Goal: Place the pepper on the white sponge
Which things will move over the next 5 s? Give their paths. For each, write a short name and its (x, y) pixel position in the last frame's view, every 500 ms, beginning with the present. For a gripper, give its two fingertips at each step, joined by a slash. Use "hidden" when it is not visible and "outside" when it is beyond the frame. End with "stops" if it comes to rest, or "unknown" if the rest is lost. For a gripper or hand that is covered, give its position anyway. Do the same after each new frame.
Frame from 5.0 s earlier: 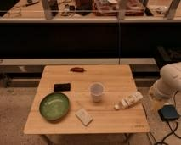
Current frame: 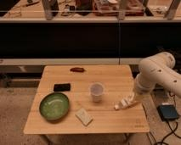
robot's right gripper: (135, 99)/(134, 87) (136, 99)/(134, 86) (134, 96)/(132, 84) (129, 93)/(127, 82) (130, 91)/(127, 80) (130, 91)/(127, 79) (128, 88)/(125, 76) (124, 87)/(121, 75) (125, 89)/(121, 77) (123, 86)/(118, 74) (124, 85)/(119, 74)

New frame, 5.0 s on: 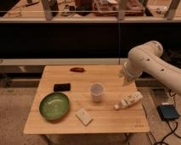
robot's right gripper: (124, 85)/(119, 74) (117, 77)/(112, 66) (118, 78)/(113, 67) (117, 76)/(111, 65) (114, 73)/(108, 62) (116, 72)/(110, 61) (111, 71)/(105, 60) (112, 72)/(105, 62) (109, 72)/(103, 62) (107, 73)/(97, 61) (104, 74)/(94, 58)

